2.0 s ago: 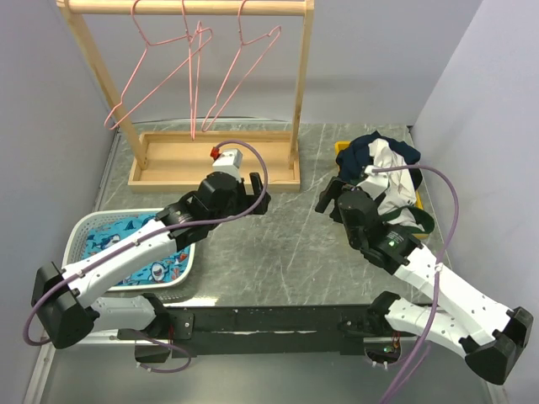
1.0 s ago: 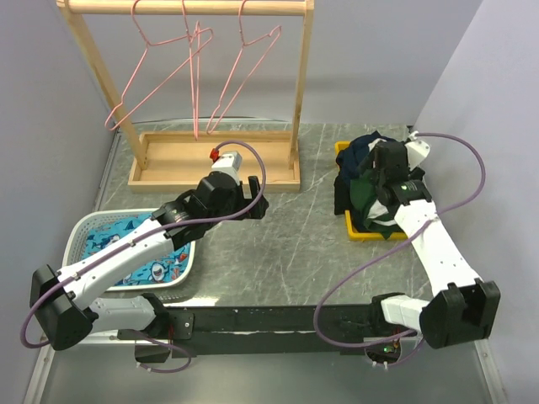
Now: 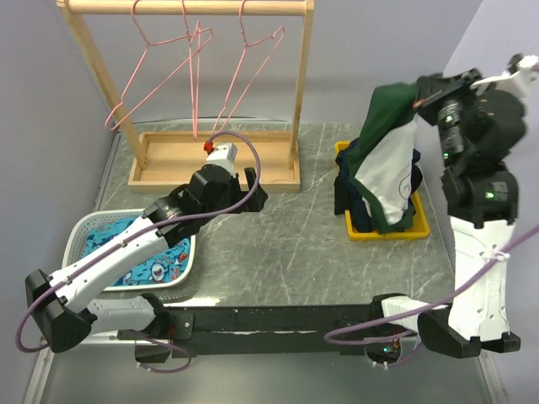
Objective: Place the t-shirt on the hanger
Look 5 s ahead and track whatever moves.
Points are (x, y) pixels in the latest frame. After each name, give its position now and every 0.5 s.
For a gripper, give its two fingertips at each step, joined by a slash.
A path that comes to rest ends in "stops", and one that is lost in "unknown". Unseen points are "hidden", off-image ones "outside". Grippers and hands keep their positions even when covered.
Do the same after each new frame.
green and white t-shirt: (386, 158) (347, 156) (320, 205) (323, 205) (323, 204) (307, 200) (238, 201) (242, 237) (244, 245) stops
robot's left gripper: (237, 196)/(266, 196) (231, 189)/(260, 188) (236, 220)/(251, 220) (251, 236)/(268, 237) (271, 232)/(272, 232) (250, 206)/(251, 206) (222, 150)/(222, 150) (241, 194)/(241, 194) (230, 222)/(242, 221) (214, 139)/(237, 142) (231, 86)/(252, 88)
robot's right gripper: (422, 77)/(422, 77) (319, 62)/(319, 62) (276, 169)/(301, 171) (307, 243)/(325, 245) (309, 247)/(322, 250) (304, 203)/(304, 203) (291, 126)/(291, 126) (299, 186)/(299, 186) (283, 204)/(301, 205) (291, 193)/(313, 195) (287, 199)/(308, 201)

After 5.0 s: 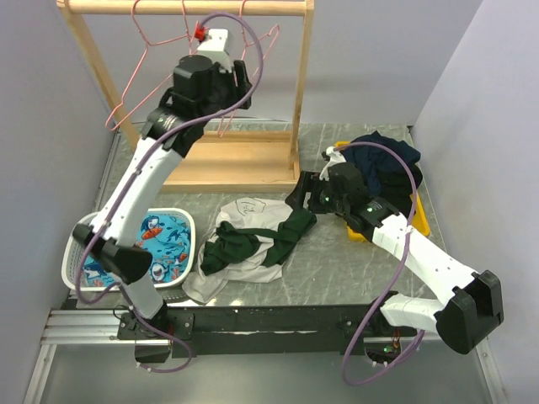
pink wire hanger: (247, 69) (243, 67) (240, 63) (236, 60) (237, 84) (250, 161) (241, 215) (225, 232) (225, 238) (234, 237) (247, 228)
robot's left gripper: (231, 86)/(252, 88) (229, 89)/(245, 91) (235, 90)/(235, 91) (231, 83)/(232, 83) (227, 100)/(227, 100) (238, 183)/(239, 183) (225, 238)/(226, 238) (208, 254)/(209, 254) (208, 258)/(208, 258) (216, 256)/(216, 256) (239, 247)/(240, 247)
robot's right gripper: (287, 199)/(308, 201) (286, 200)/(307, 200) (286, 201)/(306, 200) (287, 200)/(307, 200) (291, 198)/(312, 197) (289, 241)/(307, 237) (290, 244)/(305, 241) (285, 215)/(286, 215) (290, 214)/(291, 213) (287, 212)/(287, 212) (272, 192)/(272, 192)

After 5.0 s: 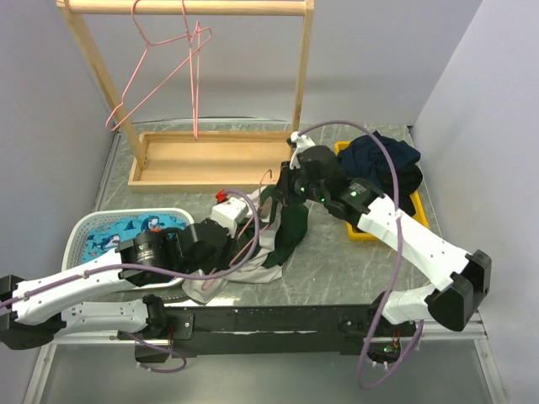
green and white t-shirt: (249, 242) (250, 235) (251, 225) (252, 222) (250, 220) (243, 216) (241, 216) (241, 217) (247, 225) stops
pink wire hanger: (248, 229) (240, 213) (237, 206) (237, 203) (237, 196) (233, 187) (239, 189) (244, 191) (251, 197) (251, 190) (254, 188)
robot's left gripper: (238, 248)/(238, 248) (240, 233)/(240, 234) (236, 230)/(236, 230) (238, 227)/(238, 227) (238, 221)/(238, 221) (239, 204)/(239, 204) (241, 198)/(241, 198) (251, 202)/(252, 202) (254, 212)/(254, 212) (253, 207)/(253, 207) (260, 202)/(260, 202)
robot's right gripper: (272, 193)/(273, 193) (248, 206)/(250, 205) (272, 232)/(292, 225) (262, 223)/(278, 223) (259, 219)/(261, 219) (246, 252)/(246, 252) (250, 265)/(250, 265) (250, 261)/(250, 261) (259, 246)/(259, 246) (253, 251)/(253, 251) (259, 235)/(259, 235)

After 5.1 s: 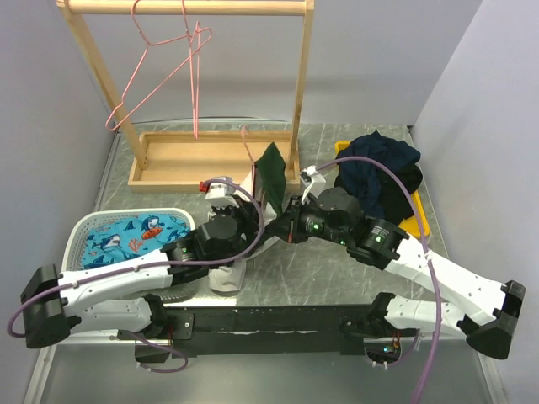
green and white t-shirt: (250, 222) (253, 228) (250, 232) (251, 227) (260, 220) (249, 241) (250, 245) (250, 246) (247, 246) (244, 246) (246, 240)
pink wire hanger: (255, 188) (263, 197) (257, 196) (250, 189) (249, 190) (253, 195) (260, 200) (265, 199) (266, 199) (264, 198) (264, 194)
robot's left gripper: (259, 202)/(259, 202) (258, 225)/(258, 225) (247, 217)/(247, 217) (237, 210)/(238, 210) (235, 214)/(235, 214) (237, 221)/(237, 222) (249, 224)/(249, 224) (251, 219)/(262, 225) (230, 209)/(251, 218) (250, 198)/(262, 204) (261, 202)/(261, 202)
robot's right gripper: (268, 227)/(268, 227) (265, 226)/(270, 225) (279, 202)/(295, 200) (277, 206)/(282, 205) (319, 143)/(319, 143) (302, 172)/(317, 168) (258, 172)/(272, 169) (267, 168)/(267, 168) (276, 163)/(276, 163) (259, 168)/(259, 168) (250, 176)/(268, 170)

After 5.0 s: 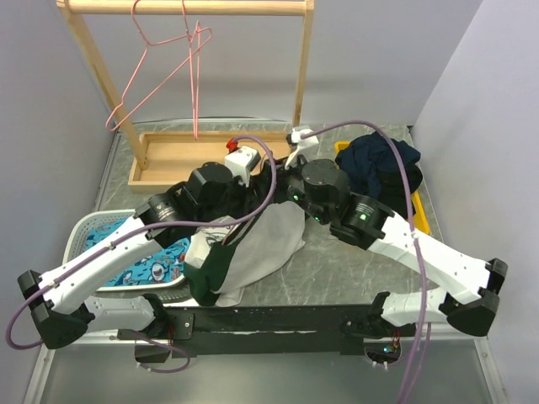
green and white t-shirt: (246, 240) (247, 237) (247, 231) (248, 227) (253, 213) (255, 201) (252, 199) (259, 204) (255, 208) (249, 178) (250, 154)
pink wire hanger: (264, 194) (257, 191) (256, 180) (255, 174) (254, 159) (255, 140) (256, 126) (260, 139) (253, 137) (238, 88) (241, 66)
robot's left gripper: (260, 202)/(260, 202) (255, 195)/(255, 195) (256, 179)/(256, 179) (256, 176)/(256, 176) (259, 168)/(259, 168) (246, 125)/(246, 125) (257, 123)/(257, 124) (263, 141)/(263, 141) (252, 150)/(252, 150) (237, 91)/(237, 91) (248, 66)/(248, 66)
robot's right gripper: (250, 178)/(270, 171) (269, 184)/(286, 180) (256, 185)/(273, 180) (265, 171)/(275, 169) (300, 140)/(300, 140) (328, 79)/(328, 79) (275, 131)/(275, 131) (297, 123)/(297, 123) (291, 153)/(310, 150) (294, 163)/(312, 165) (283, 170)/(299, 171)

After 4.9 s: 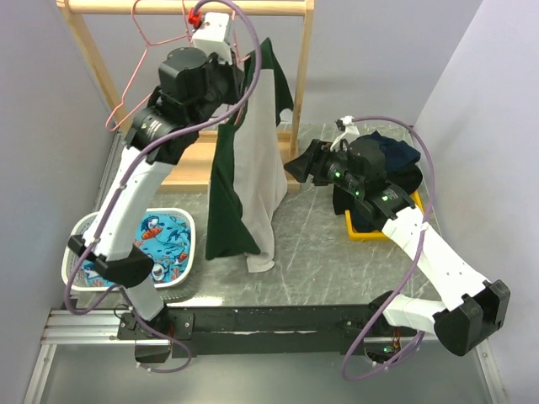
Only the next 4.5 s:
green and white t-shirt: (249, 160) (253, 136) (252, 134) (256, 133) (253, 135) (249, 137) (251, 125) (255, 108) (258, 109) (258, 113)
pink wire hanger: (240, 71) (245, 51) (244, 49) (249, 50) (251, 53) stops
robot's left gripper: (243, 73)/(243, 73) (248, 50)/(248, 50) (246, 45)/(247, 45) (254, 51)/(255, 51) (242, 43)/(262, 45) (225, 40)/(254, 43) (215, 157)/(235, 160) (210, 227)/(224, 226) (215, 225)/(231, 223) (211, 208)/(236, 207)
robot's right gripper: (286, 165)/(303, 166) (279, 172)/(295, 172) (273, 178)/(289, 177) (273, 179)/(290, 178) (275, 190)/(295, 189) (261, 214)/(284, 214) (253, 198)/(254, 198) (253, 117)/(253, 117) (255, 171)/(270, 171) (245, 162)/(268, 162)

